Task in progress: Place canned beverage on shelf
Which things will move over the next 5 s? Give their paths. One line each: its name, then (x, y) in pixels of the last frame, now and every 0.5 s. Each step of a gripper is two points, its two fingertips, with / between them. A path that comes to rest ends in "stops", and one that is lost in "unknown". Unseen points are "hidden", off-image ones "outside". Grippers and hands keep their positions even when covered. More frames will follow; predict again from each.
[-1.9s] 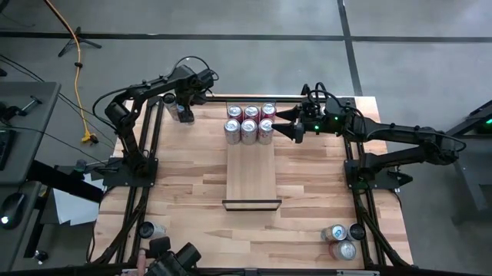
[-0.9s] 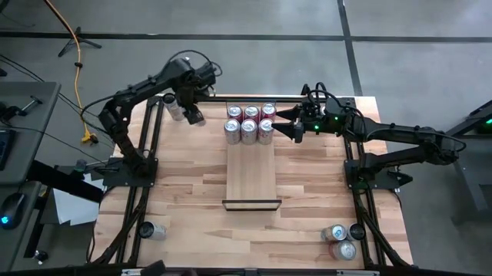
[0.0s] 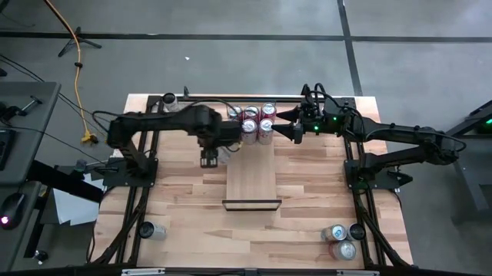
slim silver can with blue tab: (220, 153) (232, 151) hidden hidden hidden hidden hidden hidden hidden hidden (233, 142)
robot's left gripper: (211, 143)/(211, 151) (223, 142)/(222, 151) (226, 142)/(224, 153) (233, 142)/(232, 152) (234, 142)/(233, 152) (231, 138)/(230, 148) (230, 134)/(229, 146) (228, 131)/(228, 146) (229, 143)/(228, 160) (228, 155)/(229, 164) (232, 155)/(232, 155)

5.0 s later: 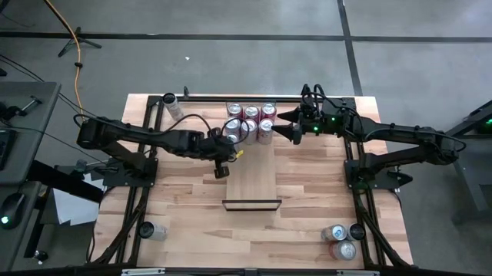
slim silver can with blue tab: hidden hidden hidden hidden (310, 116) (310, 116) (310, 116) (309, 116) (306, 117) (297, 125) (285, 126)
robot's left gripper: (232, 155)/(232, 155) (232, 147)/(232, 147) (231, 135)/(231, 135) (213, 122)/(213, 122) (213, 122)/(213, 122) (213, 121)/(213, 122) (212, 119)/(213, 123) stops
robot's right gripper: (272, 127)/(277, 116) (272, 126)/(277, 116) (272, 120)/(277, 110) (272, 125)/(274, 111) (272, 118)/(277, 107) (303, 99)/(323, 97) (300, 109)/(319, 106) (303, 111)/(315, 109) (302, 113)/(312, 111) (297, 120)/(306, 115) (287, 121)/(294, 114)

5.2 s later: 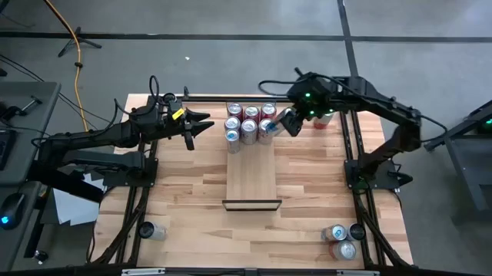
slim silver can with blue tab: (279, 123) (263, 137) (255, 143) (255, 143) (256, 143) (253, 142) hidden hidden hidden hidden (248, 148)
robot's right gripper: (281, 120)/(288, 112) (260, 138)/(263, 126) (258, 142)/(261, 130) (258, 142)/(261, 131) (258, 142)/(261, 130) (254, 147)/(255, 135) (247, 149)/(248, 137) (245, 148)/(247, 138) (246, 151)/(248, 137) (245, 150)/(248, 136) (253, 142)/(255, 126)

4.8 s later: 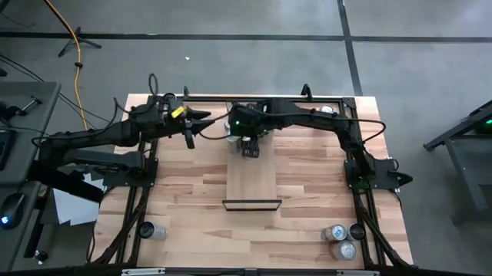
robot's right gripper: (244, 143)/(246, 128) (265, 145)/(270, 132) (262, 158)/(268, 149) (257, 155)/(263, 147) (261, 153)/(267, 146) (265, 164)/(266, 163) (259, 158)/(259, 158) (260, 151)/(260, 151) (257, 142)/(257, 142) (256, 143)/(256, 143) (255, 151)/(255, 151)

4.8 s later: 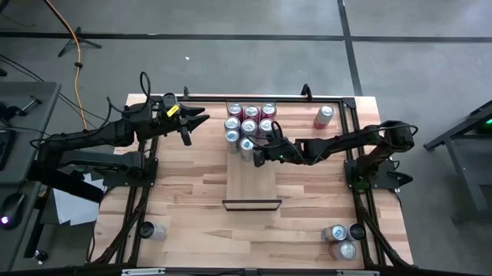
robot's left gripper: (206, 110)/(208, 114) (206, 110)/(208, 114) (206, 110)/(208, 114) (206, 110)/(208, 114) (206, 110)/(208, 114) (206, 110)/(208, 114) (208, 114)/(209, 119) (210, 123)/(210, 123) (214, 123)/(214, 123) stops
robot's right gripper: (255, 148)/(255, 148) (252, 156)/(252, 156) (245, 165)/(245, 165) (245, 155)/(245, 155) (246, 150)/(246, 150) (248, 153)/(248, 153) (271, 125)/(271, 125) stops

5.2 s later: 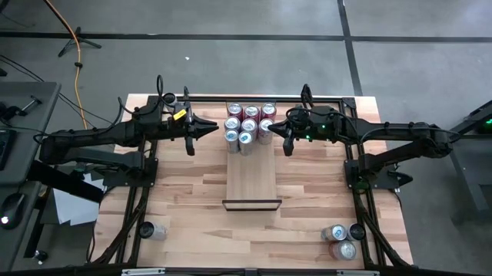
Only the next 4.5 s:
white can with black lid: (174, 107) (174, 107) hidden hidden (174, 107) (174, 107) (174, 107) (174, 108) (178, 105) (186, 100)
robot's left gripper: (218, 124)/(218, 125) (216, 118)/(216, 119) (193, 103)/(200, 107) (169, 88)/(184, 92) (164, 92)/(179, 92) (161, 92)/(176, 91) (161, 95)/(176, 93) (164, 102)/(179, 99) (168, 102)/(177, 101) (178, 88)/(187, 90)

